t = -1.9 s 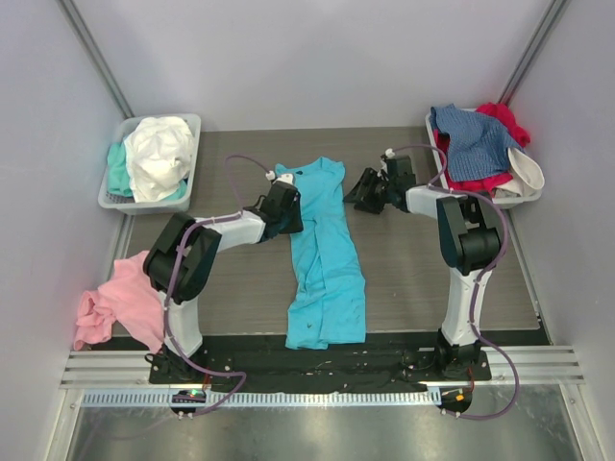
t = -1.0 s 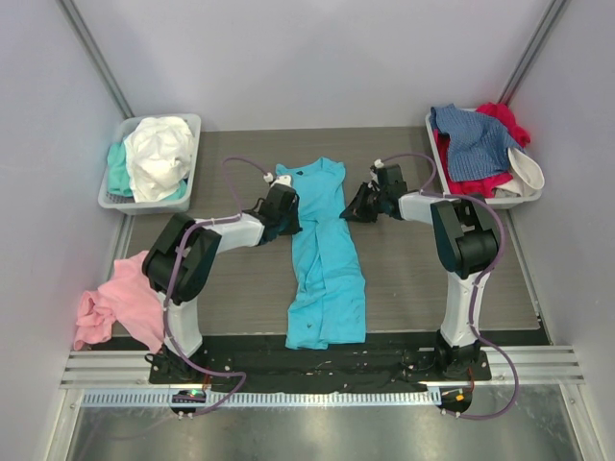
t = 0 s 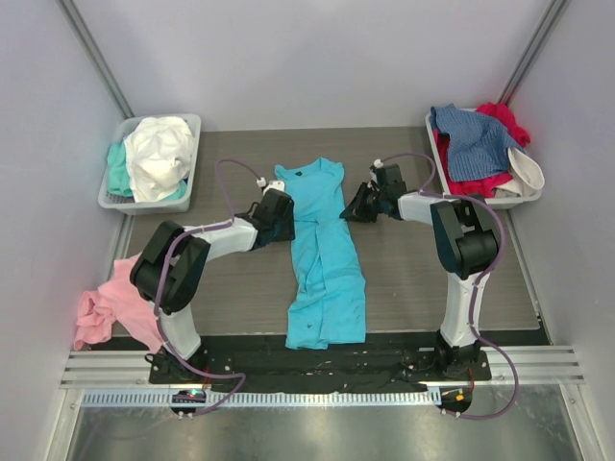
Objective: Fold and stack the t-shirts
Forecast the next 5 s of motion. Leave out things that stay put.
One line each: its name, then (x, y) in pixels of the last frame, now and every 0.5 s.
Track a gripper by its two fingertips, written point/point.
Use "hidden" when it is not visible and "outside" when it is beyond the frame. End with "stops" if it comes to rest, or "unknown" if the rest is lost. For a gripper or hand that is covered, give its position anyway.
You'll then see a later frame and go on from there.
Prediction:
turquoise t-shirt: (323, 256) (323, 256) (323, 256) (323, 256) (323, 256) (323, 256) (322, 255) (317, 242) (309, 226) stops
robot's left gripper: (279, 233)/(293, 232) (289, 229)/(298, 228) (295, 228)/(295, 228) (286, 228)/(286, 228) (271, 230)/(293, 226) (273, 242)/(295, 237) (295, 233)/(303, 231) (303, 217)/(303, 217) (285, 195)/(288, 194) (268, 208)/(288, 203) (278, 218)/(293, 213)
robot's right gripper: (343, 217)/(344, 217) (343, 217)/(344, 217) (344, 216)/(345, 217) (350, 215)/(350, 215) (348, 210)/(359, 216) (349, 221)/(360, 228) (344, 221)/(350, 224) (339, 211)/(340, 211) (333, 190)/(337, 192) (337, 197)/(347, 203) (333, 216)/(342, 220)

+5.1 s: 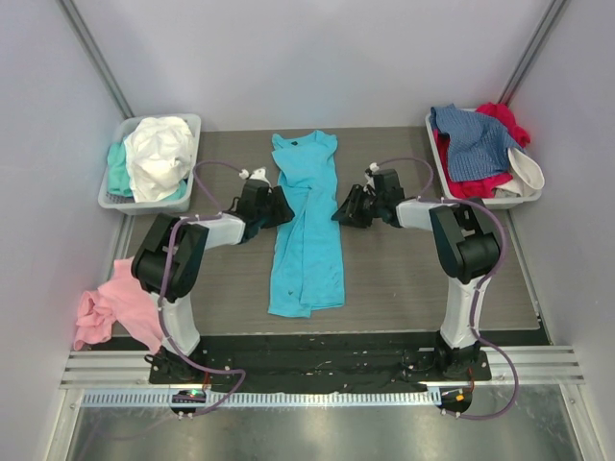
robot's left gripper: (280, 218)/(294, 214) (283, 220)/(286, 219) (274, 223)/(277, 222) (272, 228)/(277, 226) (286, 241)/(292, 239) (285, 244)/(291, 242) (290, 243)/(290, 243) (280, 252)/(280, 252) (271, 253)/(290, 246) (269, 284)/(286, 279) (279, 305)/(294, 302)
robot's right gripper: (333, 219)/(340, 222) (339, 226)/(339, 226) (345, 228)/(345, 228) (342, 228)/(353, 233) (338, 242)/(350, 247) (331, 247)/(343, 251) (336, 254)/(336, 254) (339, 255)/(339, 255) (336, 256)/(348, 259) (338, 284)/(351, 286) (337, 302)/(349, 304)

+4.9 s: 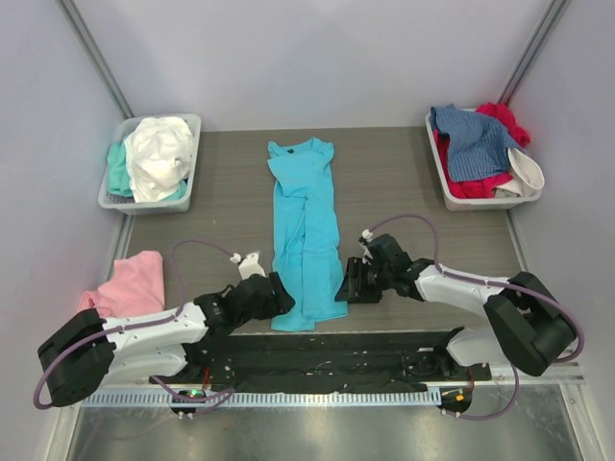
turquoise t-shirt: (307, 235) (307, 236) (308, 236) (309, 234) (304, 219) (304, 204) (303, 200) (303, 197) stops
robot's left gripper: (278, 304)/(294, 300) (284, 309)/(295, 306) (290, 310)/(291, 309) (290, 297)/(291, 297) (280, 267)/(281, 267) (276, 223)/(276, 223) (285, 214)/(286, 214) (281, 209)/(281, 209) (276, 203)/(292, 195) (250, 204)/(274, 189) (261, 240)/(282, 227)
robot's right gripper: (336, 299)/(349, 301) (343, 309)/(350, 310) (352, 313)/(352, 313) (350, 297)/(350, 297) (338, 264)/(338, 264) (321, 222)/(321, 222) (334, 210)/(334, 210) (329, 201)/(329, 201) (328, 191)/(333, 193) (343, 208)/(357, 214) (339, 238)/(353, 243)

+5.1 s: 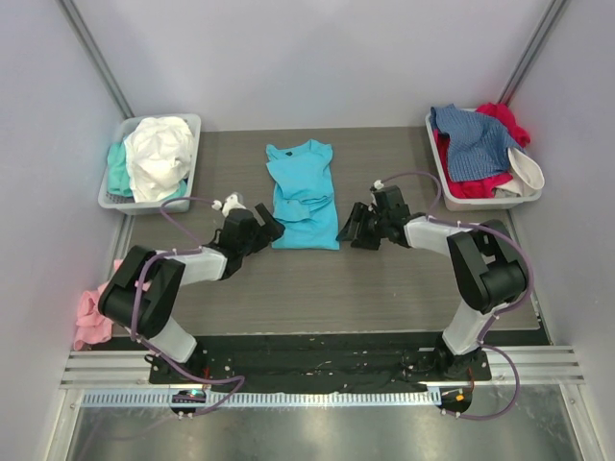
turquoise t-shirt: (303, 195) (303, 195) (303, 195) (301, 213) (299, 227) (296, 232) (293, 237) (287, 234) stops
robot's left gripper: (263, 240)/(283, 227) (275, 241)/(291, 231) (286, 237)/(288, 236) (285, 249)/(285, 249) (283, 280)/(283, 280) (280, 265)/(280, 265) (276, 250)/(276, 250) (255, 230)/(256, 229) (262, 221)/(264, 220) (263, 206)/(270, 202) (237, 185)/(260, 169)
robot's right gripper: (337, 238)/(351, 244) (330, 240)/(344, 245) (334, 246)/(335, 246) (339, 256)/(339, 256) (343, 278)/(343, 278) (341, 265)/(341, 265) (327, 238)/(327, 238) (317, 215)/(317, 215) (320, 213)/(320, 213) (322, 211)/(322, 211) (334, 199)/(347, 203)

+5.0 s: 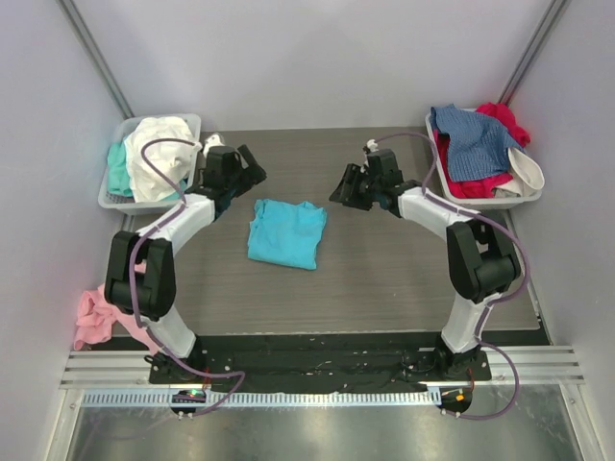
robot's left gripper: (241, 186)/(264, 171) (245, 216)/(266, 202) (276, 195)/(292, 185) (283, 201)/(298, 191) (281, 207)/(295, 197) (284, 216)/(297, 205) (281, 214)/(292, 204) (280, 214)/(292, 204) (280, 214)/(292, 204) (271, 203)/(285, 190) (253, 211)/(269, 199)
robot's right gripper: (330, 198)/(343, 202) (331, 213)/(344, 216) (310, 224)/(319, 225) (300, 228)/(308, 230) (299, 228)/(307, 230) (296, 235)/(304, 236) (300, 248)/(309, 250) (300, 244)/(310, 245) (297, 266)/(307, 267) (297, 236)/(308, 234) (300, 221)/(312, 222)

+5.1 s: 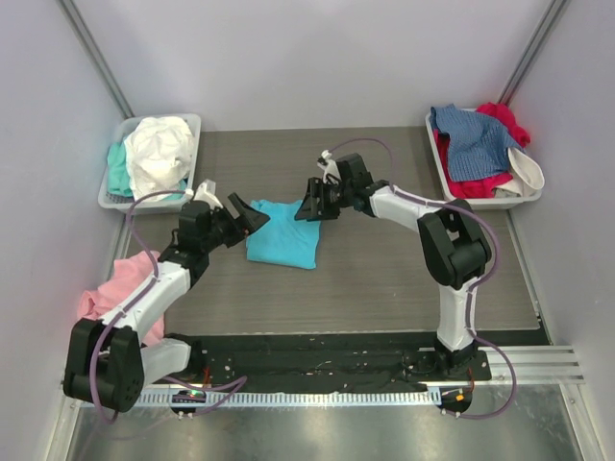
turquoise t-shirt: (283, 234) (285, 234) (287, 231) (298, 209) (328, 200) (346, 200) (346, 200) (346, 200) (345, 194) (343, 187) (341, 181)
robot's left gripper: (251, 228)/(268, 216) (257, 242)/(274, 231) (274, 259)/(289, 247) (269, 251)/(285, 240) (265, 255)/(282, 244) (265, 256)/(282, 244) (265, 257)/(282, 246) (264, 257)/(281, 246) (264, 257)/(281, 246) (262, 258)/(280, 247) (259, 262)/(277, 250)
robot's right gripper: (295, 218)/(306, 219) (281, 216)/(291, 215) (291, 218)/(301, 219) (303, 193)/(315, 198) (342, 189)/(355, 198) (349, 174)/(364, 183) (359, 170)/(377, 171) (359, 190)/(376, 190) (353, 188)/(366, 187) (352, 188)/(353, 188) (362, 170)/(363, 171)

